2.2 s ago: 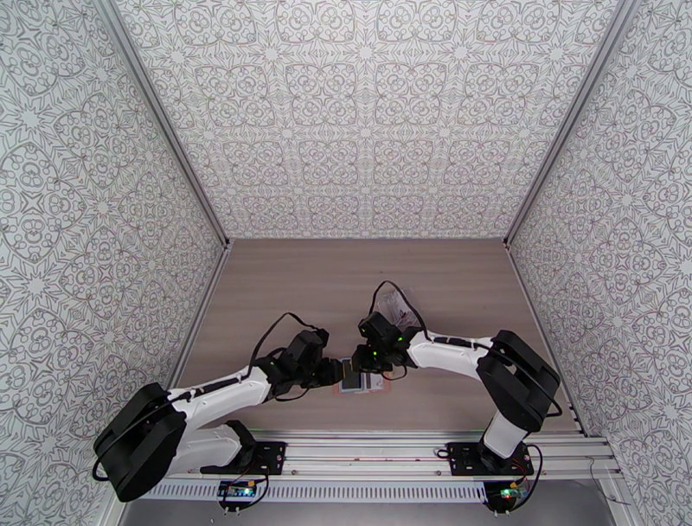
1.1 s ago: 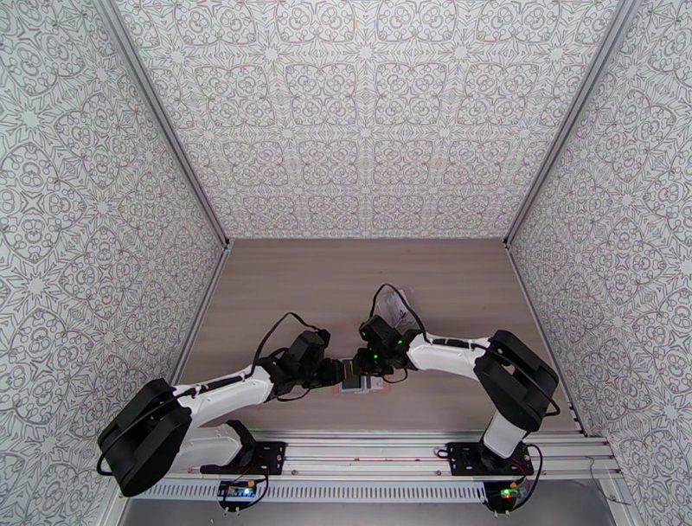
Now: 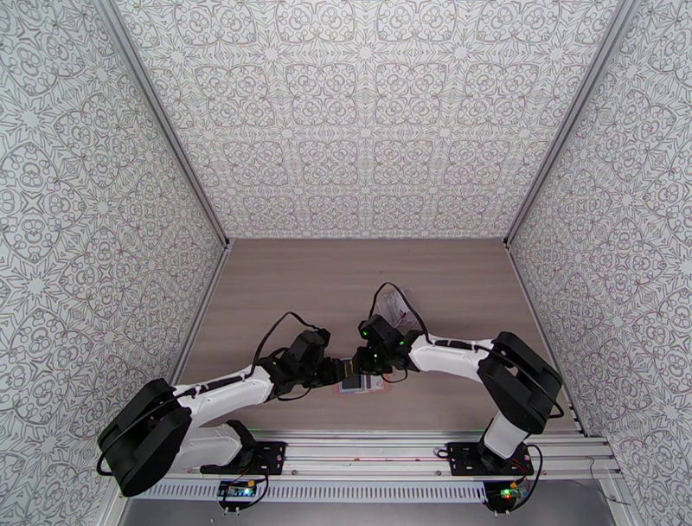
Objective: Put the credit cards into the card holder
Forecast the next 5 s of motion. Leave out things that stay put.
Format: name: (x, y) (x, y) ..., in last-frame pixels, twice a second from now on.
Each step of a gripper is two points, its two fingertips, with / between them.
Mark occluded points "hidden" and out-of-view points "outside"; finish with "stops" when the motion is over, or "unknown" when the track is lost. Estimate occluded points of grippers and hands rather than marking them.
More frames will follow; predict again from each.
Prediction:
left gripper: (345, 372)/(344, 372) (345, 372)/(344, 372) (348, 372)/(345, 373) (353, 372)/(346, 373) (352, 371)/(346, 373) (351, 371)/(345, 373) (351, 370)/(346, 372) (353, 371)/(348, 372) (353, 370)/(352, 371) (359, 370)/(358, 370) (359, 371)/(358, 371)

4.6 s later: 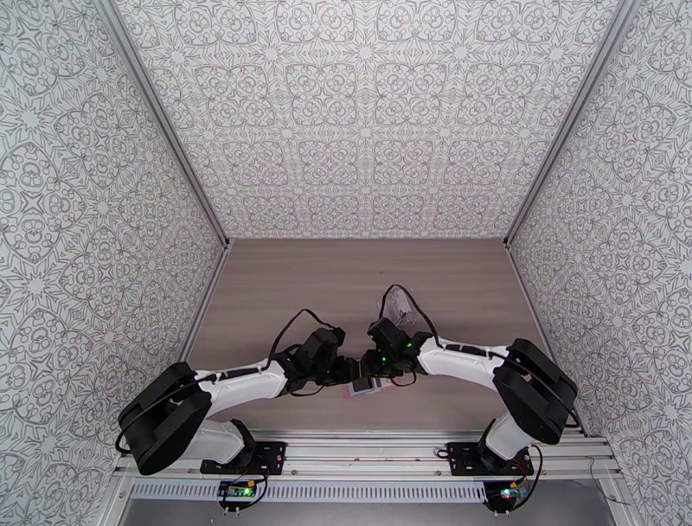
left gripper: (360, 370)/(359, 370) (359, 371)/(357, 371) (358, 372)/(356, 372) (356, 372)/(354, 373) (351, 371)/(349, 372) (349, 371)/(347, 372) stops

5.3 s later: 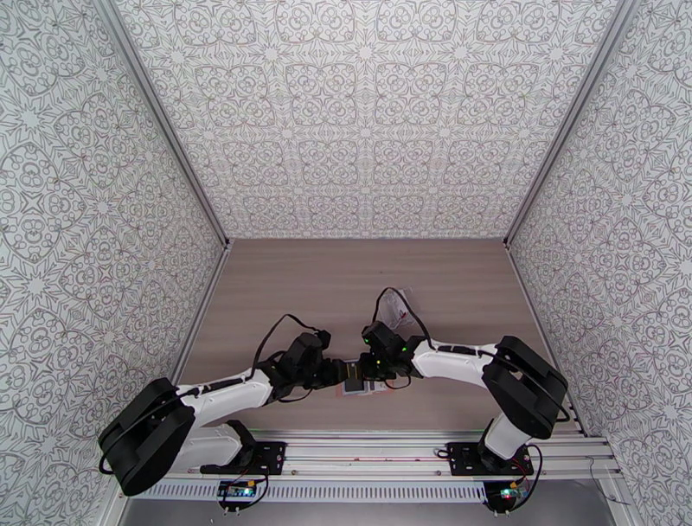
black credit card: (354, 377) (354, 377) (354, 377) (354, 376) (355, 376) (360, 373) (369, 374) (376, 374) stops
left gripper: (348, 371)/(345, 372) (351, 373)/(346, 374) (353, 372)/(347, 373) (353, 371)/(351, 372) (356, 369)/(355, 369) (365, 366)/(364, 366) (377, 364)/(375, 365) (378, 362)/(376, 364) (359, 362)/(356, 363) (341, 361)/(337, 363) (335, 362)/(331, 364)
right gripper: (356, 372)/(358, 372) (356, 372)/(358, 372) (356, 372)/(358, 372) (356, 371)/(358, 371) (357, 368)/(359, 369) (365, 364)/(367, 365) (377, 362)/(379, 363) (382, 357)/(385, 358) (386, 335)/(388, 337) (389, 314)/(392, 315) (391, 305)/(397, 305)

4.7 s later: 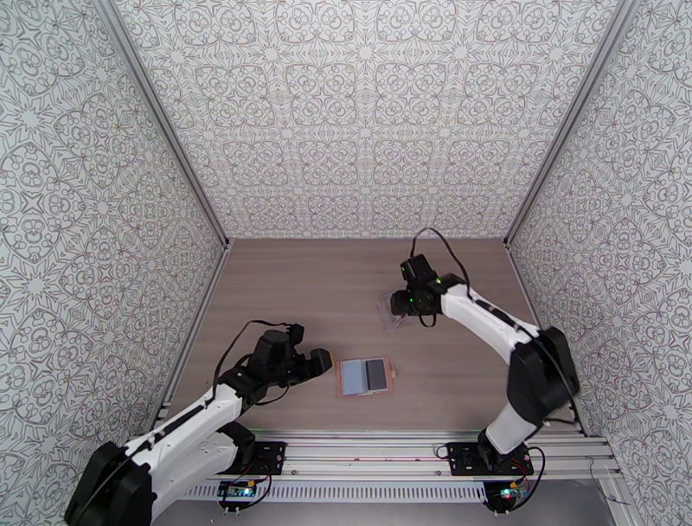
white patterned credit card: (401, 306) (401, 306) (401, 306) (402, 306) (404, 306) (407, 306) (408, 305) (410, 304) (414, 301) (398, 302) (377, 314)
left gripper: (333, 360)/(329, 363) (337, 363)/(332, 365) (340, 366)/(335, 368) (343, 368)/(337, 370) (343, 368)/(337, 370) (343, 368)/(337, 370) (343, 367)/(338, 370) (344, 367)/(338, 369) (343, 365)/(338, 367) (344, 356)/(338, 356) (351, 342)/(344, 337)
right gripper: (390, 305)/(394, 306) (392, 305)/(399, 305) (393, 304)/(404, 303) (395, 304)/(408, 302) (398, 304)/(408, 302) (401, 304)/(410, 302) (404, 303)/(410, 301) (406, 302)/(410, 301) (410, 300)/(412, 299) (400, 300)/(401, 300) (384, 314)/(385, 313)

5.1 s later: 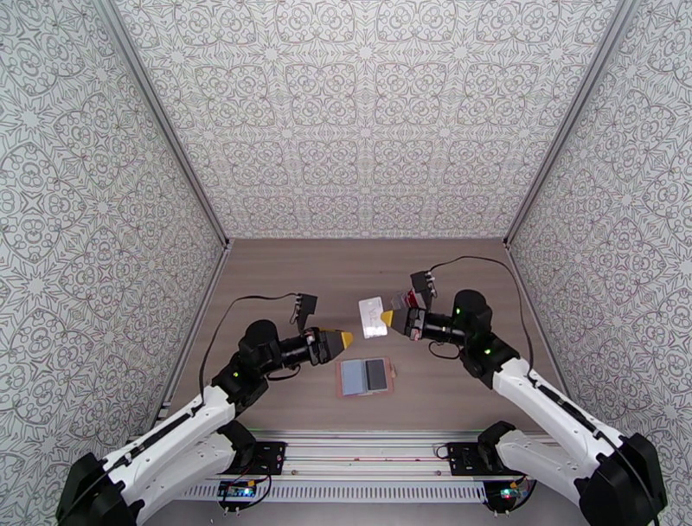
white patterned credit card: (373, 317) (367, 325) (361, 332) (360, 342) (362, 344) (361, 345) (361, 353) (367, 366) (371, 370) stops
left gripper: (353, 339)/(346, 333) (354, 341)/(348, 336) (355, 344)/(350, 338) (358, 350)/(356, 345) (359, 351)/(358, 347) (360, 352)/(357, 347) (341, 351)/(337, 350) (346, 367)/(343, 368) (350, 369)/(349, 370) stops
right gripper: (381, 317)/(382, 316) (377, 326)/(378, 323) (374, 335)/(375, 330) (371, 343)/(373, 337) (368, 345)/(371, 340) (367, 346)/(368, 343) (364, 352)/(365, 351) (369, 362)/(371, 362) stops

